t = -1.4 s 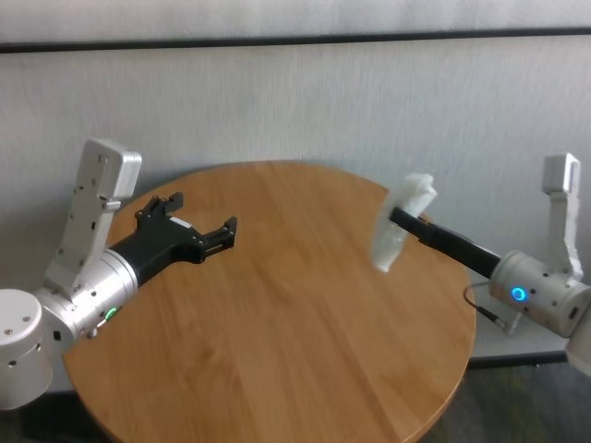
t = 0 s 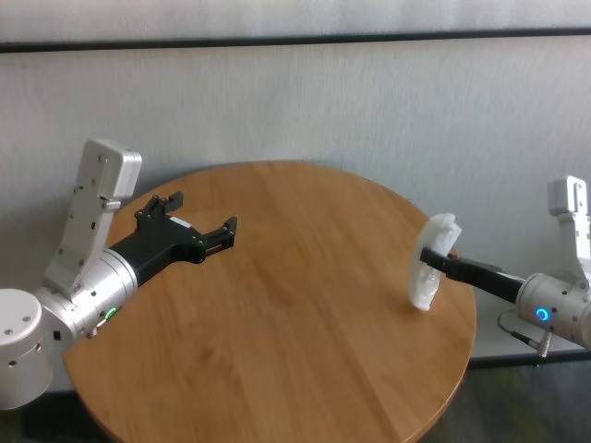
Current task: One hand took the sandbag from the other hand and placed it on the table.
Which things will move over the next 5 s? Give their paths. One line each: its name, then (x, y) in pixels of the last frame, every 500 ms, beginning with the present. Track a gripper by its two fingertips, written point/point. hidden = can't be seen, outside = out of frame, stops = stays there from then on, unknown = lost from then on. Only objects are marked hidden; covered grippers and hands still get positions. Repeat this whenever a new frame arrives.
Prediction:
white sandbag: (432, 261) (423, 264) (420, 263) (417, 259) (413, 255) (410, 252) stops
robot's right gripper: (421, 252)/(437, 256) (411, 258)/(427, 261) (408, 257)/(426, 260) (404, 256)/(431, 260) (401, 255)/(435, 261) (401, 255)/(435, 261) (395, 248)/(428, 252) (364, 229)/(399, 228) (319, 217)/(355, 207) (280, 215)/(317, 198) (268, 216)/(305, 197)

